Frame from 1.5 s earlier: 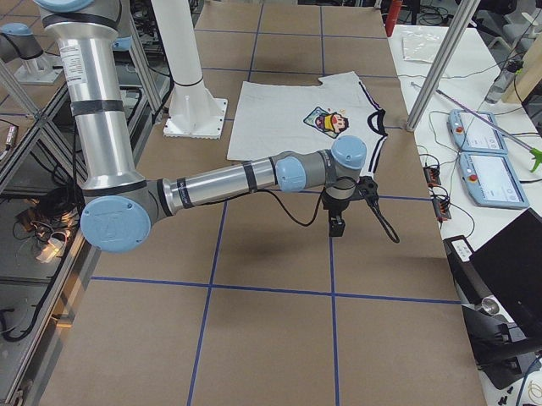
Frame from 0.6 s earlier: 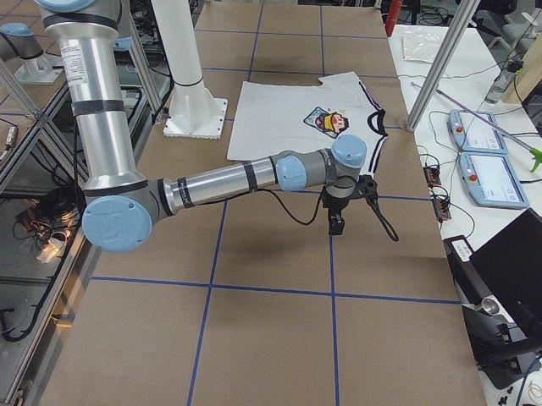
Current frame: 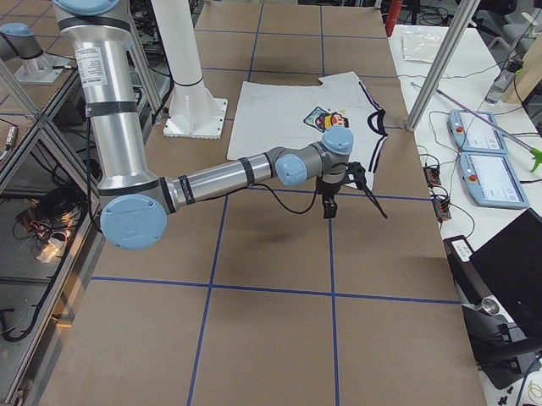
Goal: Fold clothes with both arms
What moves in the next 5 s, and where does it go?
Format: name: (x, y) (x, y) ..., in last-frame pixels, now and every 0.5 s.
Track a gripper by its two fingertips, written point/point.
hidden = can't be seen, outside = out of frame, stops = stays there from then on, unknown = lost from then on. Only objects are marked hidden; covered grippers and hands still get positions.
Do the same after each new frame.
robot's right gripper: (321, 195)/(326, 218) (327, 178)/(329, 197) (361, 173)/(357, 190) (374, 180)/(369, 196) (373, 179)/(369, 194) (373, 183)/(370, 192) (372, 186)/(372, 186) (372, 173)/(372, 173) (359, 144)/(359, 144) (359, 130)/(359, 130) (363, 129)/(363, 129)

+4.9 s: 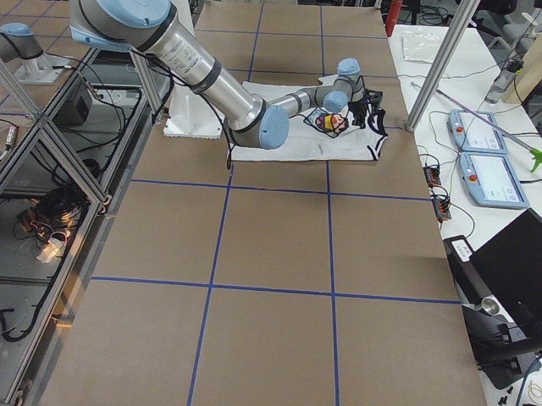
robot's left gripper: outside outside (333, 7)/(331, 13) (339, 42)/(341, 47) (345, 61)/(350, 66) (348, 68)/(353, 73) (351, 71)/(355, 75) (351, 73)/(354, 76) (356, 72)/(356, 72) (357, 77)/(357, 77) (354, 95)/(354, 95)
robot's right gripper: (363, 128)/(363, 128) (361, 127)/(360, 131) (352, 107)/(347, 121) (332, 105)/(325, 123) (326, 116)/(318, 135) (326, 120)/(318, 138) (326, 120)/(318, 139) (326, 120)/(317, 139) (326, 120)/(318, 139) stops

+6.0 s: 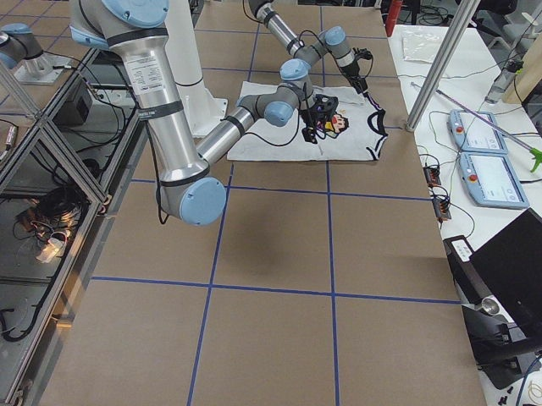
robot's left gripper: (360, 94)/(365, 97) (341, 82)/(348, 84) (320, 68)/(324, 68) (312, 63)/(316, 62) (313, 62)/(317, 61) (313, 63)/(317, 62) (313, 63)/(317, 63) (313, 64)/(317, 64) (313, 64)/(317, 64) (313, 63)/(316, 63) (290, 64)/(294, 64)
robot's right gripper: (323, 125)/(315, 143) (308, 118)/(298, 135) (275, 115)/(262, 129) (257, 125)/(242, 136) (246, 134)/(230, 143) (244, 143)/(229, 152) (242, 151)/(227, 159) (236, 153)/(222, 160) (231, 155)/(226, 158) (229, 150)/(229, 150) (230, 147)/(230, 147)

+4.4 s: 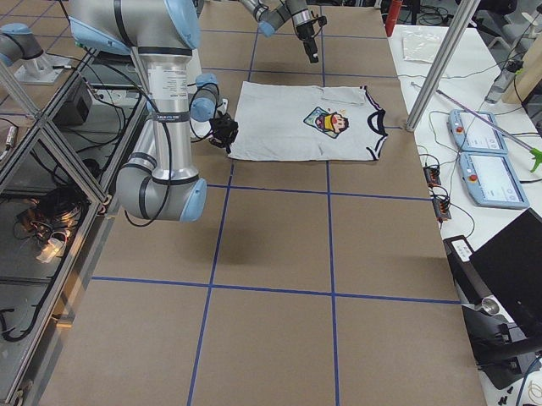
robot's left gripper: (313, 64)/(317, 63) (300, 63)/(303, 63) (270, 65)/(275, 66) (256, 74)/(261, 79) (249, 79)/(254, 83) (245, 81)/(249, 85) (244, 82)/(247, 86) (244, 84)/(246, 86) (245, 84)/(245, 85) (241, 80)/(241, 80) (233, 75)/(233, 75)
robot's right gripper: (229, 153)/(229, 153) (230, 148)/(230, 148) (231, 144)/(230, 144) (231, 142)/(231, 143) (232, 143)/(232, 143) (232, 143)/(232, 143) (232, 143)/(232, 143) (233, 143)/(233, 143) (234, 143)/(234, 143) (229, 140)/(229, 140) (217, 134)/(217, 134)

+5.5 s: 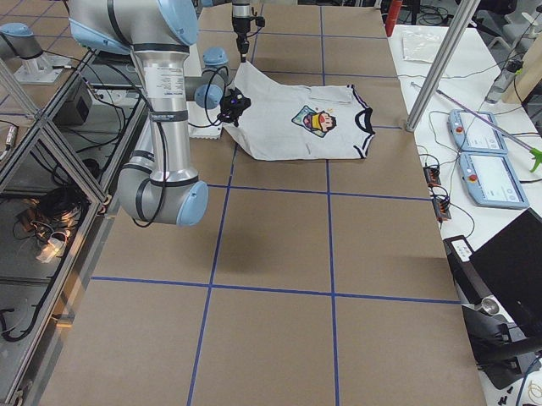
white printed T-shirt: (299, 118) (312, 119) (323, 120) (328, 121) (330, 120) (332, 119) (334, 118) stops
robot's left gripper: (244, 64)/(244, 64) (292, 69)/(292, 69) (322, 69)/(323, 70) (336, 72)/(336, 72) (343, 79)/(343, 79) (347, 78)/(347, 78) (350, 75)/(350, 75) (353, 69)/(354, 70) (354, 65)/(358, 68) (354, 63)/(357, 65) (350, 57)/(354, 59)
robot's right gripper: (236, 126)/(236, 126) (276, 126)/(276, 126) (313, 135)/(313, 135) (341, 142)/(341, 142) (349, 151)/(349, 151) (353, 153)/(353, 153) (358, 148)/(358, 148) (362, 144)/(359, 147) (359, 139)/(353, 145) (331, 133)/(323, 141) (313, 134)/(304, 142)

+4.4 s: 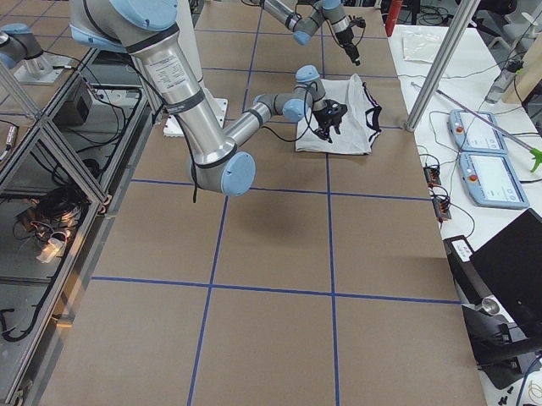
robot's left gripper: (355, 63)/(358, 66) (351, 59)/(355, 61) (348, 55)/(352, 57) stops
robot's right gripper: (339, 135)/(332, 143) (316, 133)/(307, 141) (307, 134)/(296, 144) (302, 136)/(288, 149) (301, 144)/(291, 152) (303, 146)/(296, 153) (306, 145)/(298, 150) (305, 144)/(297, 150) (303, 145)/(295, 151) (300, 148)/(299, 149) (295, 142)/(295, 142)

